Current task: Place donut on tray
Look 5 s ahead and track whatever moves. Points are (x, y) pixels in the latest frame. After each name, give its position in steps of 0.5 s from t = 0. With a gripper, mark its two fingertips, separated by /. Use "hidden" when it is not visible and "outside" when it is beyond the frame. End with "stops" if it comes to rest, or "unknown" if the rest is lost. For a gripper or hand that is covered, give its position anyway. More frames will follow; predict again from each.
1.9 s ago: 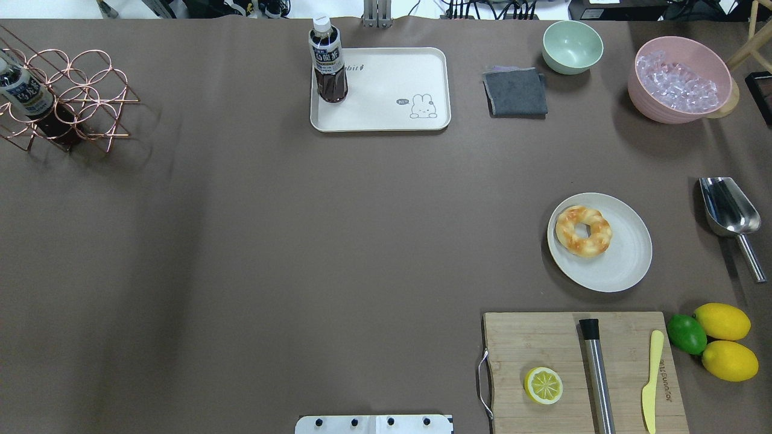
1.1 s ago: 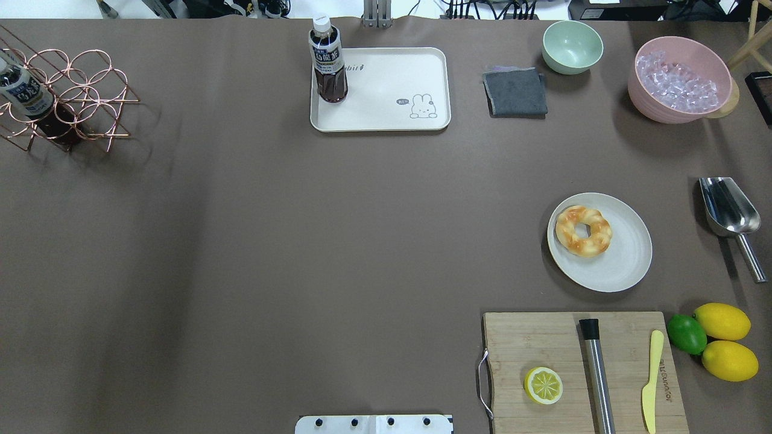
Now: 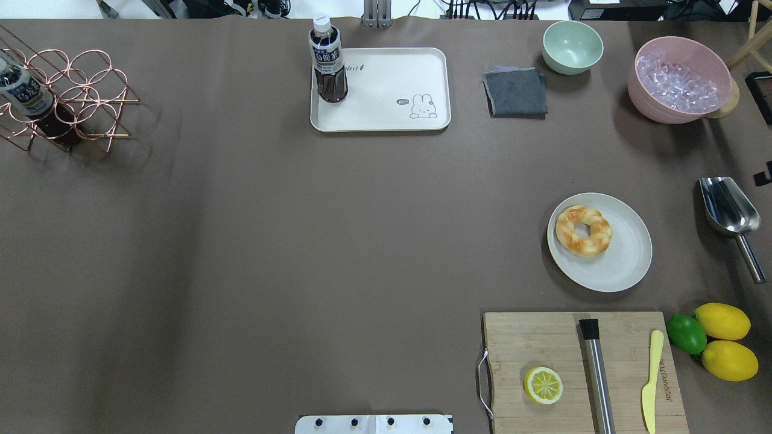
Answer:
glazed donut: (584, 231) (584, 231) (584, 231) (584, 231) (580, 228) (565, 215) (550, 202) (521, 174) (468, 121) (428, 89) (400, 76)
round white plate: (600, 242) (600, 242) (600, 242) (600, 242) (595, 239) (580, 225) (565, 212) (534, 184) (476, 131) (432, 100) (398, 86)
black robot gripper: (754, 177)/(757, 184) (673, 193)/(676, 200) (639, 212)/(642, 218) (631, 224)/(633, 230) (624, 228)/(626, 234) (614, 217)/(616, 223) (605, 206)/(606, 211) (577, 183)/(579, 188) (519, 141)/(522, 145) (470, 114)/(474, 120) (429, 93)/(432, 99)

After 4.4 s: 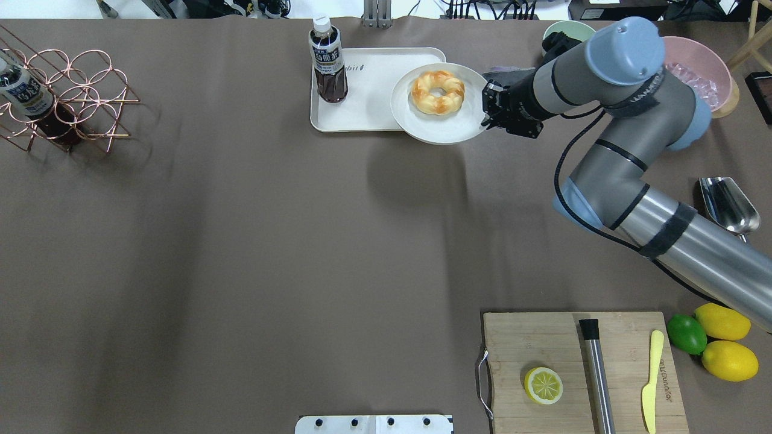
glazed donut: (437, 93) (403, 78) (396, 72) stops
round white plate: (442, 104) (402, 88) (394, 81) stops
black robot gripper: (482, 121)/(486, 125) (434, 96)/(437, 102) (421, 87)/(425, 94) (417, 87)/(421, 94) (422, 87)/(427, 95) (460, 92)/(465, 101) (550, 109)/(554, 118) (680, 131)/(681, 140) outside outside outside

